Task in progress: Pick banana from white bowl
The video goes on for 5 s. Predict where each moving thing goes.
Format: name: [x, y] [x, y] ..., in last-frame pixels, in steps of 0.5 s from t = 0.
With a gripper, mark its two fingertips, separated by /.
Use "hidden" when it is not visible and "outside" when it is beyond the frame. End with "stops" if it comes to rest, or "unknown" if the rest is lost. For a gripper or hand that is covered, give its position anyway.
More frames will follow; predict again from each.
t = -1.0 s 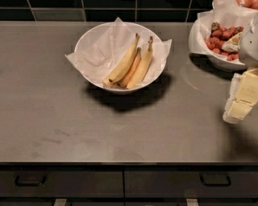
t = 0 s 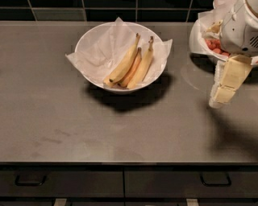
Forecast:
robot gripper: [214, 106]/[206, 32] [194, 91]/[175, 28] [187, 86]/[165, 27] [182, 82]/[159, 25] [165, 71]/[136, 21] [151, 64]/[119, 17] [148, 65]/[116, 19] [143, 70]/[114, 24] [135, 69]/[110, 31] [130, 74]/[108, 38] [128, 77]/[106, 44]

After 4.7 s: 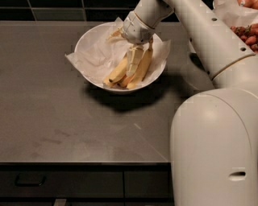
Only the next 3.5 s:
yellow banana with dark tip: [126, 62] [125, 62] [123, 63] [122, 63] [125, 61] [131, 58] [137, 56] [141, 54]
long yellow banana: [142, 66] [142, 66] [141, 67] [140, 69] [140, 70] [139, 70] stops
orange-tinted banana: [131, 69] [131, 69] [129, 70] [127, 71] stops
pale yellow banana: [119, 71] [119, 71] [117, 71] [114, 71] stops
robot gripper: [129, 75]/[107, 40] [127, 79]/[106, 45] [124, 78]/[108, 54] [122, 74]/[113, 60] [125, 70]/[119, 56] [127, 66]/[122, 50] [128, 63]/[126, 44] [130, 60]/[128, 40]

